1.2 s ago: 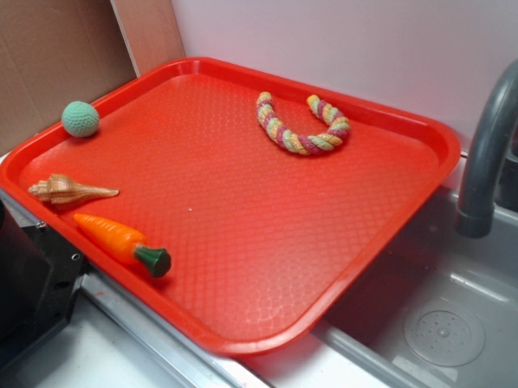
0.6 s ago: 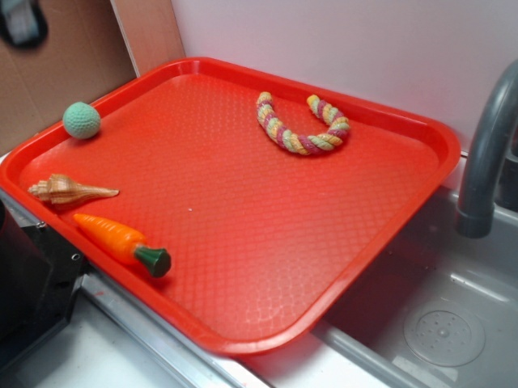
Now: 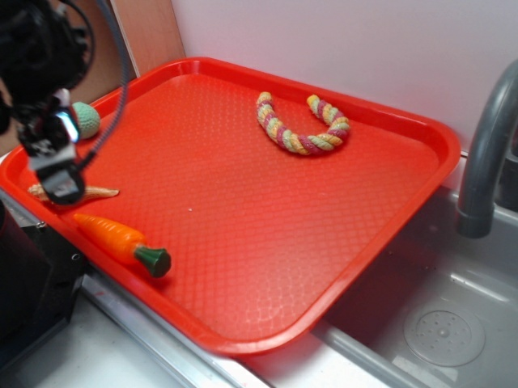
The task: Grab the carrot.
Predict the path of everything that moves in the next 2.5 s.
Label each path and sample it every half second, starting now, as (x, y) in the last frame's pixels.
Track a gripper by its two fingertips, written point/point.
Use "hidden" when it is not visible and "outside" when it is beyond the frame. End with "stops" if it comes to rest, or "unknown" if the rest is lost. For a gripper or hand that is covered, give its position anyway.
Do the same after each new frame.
orange toy carrot: (124, 244) (124, 244) (126, 240) (112, 230) (83, 218) (89, 94)
robot's right gripper: (84, 147)/(91, 187) (129, 192)/(132, 238) (130, 212)/(130, 258) (147, 215)/(151, 251) (114, 208)/(126, 241) (99, 70)/(135, 78)

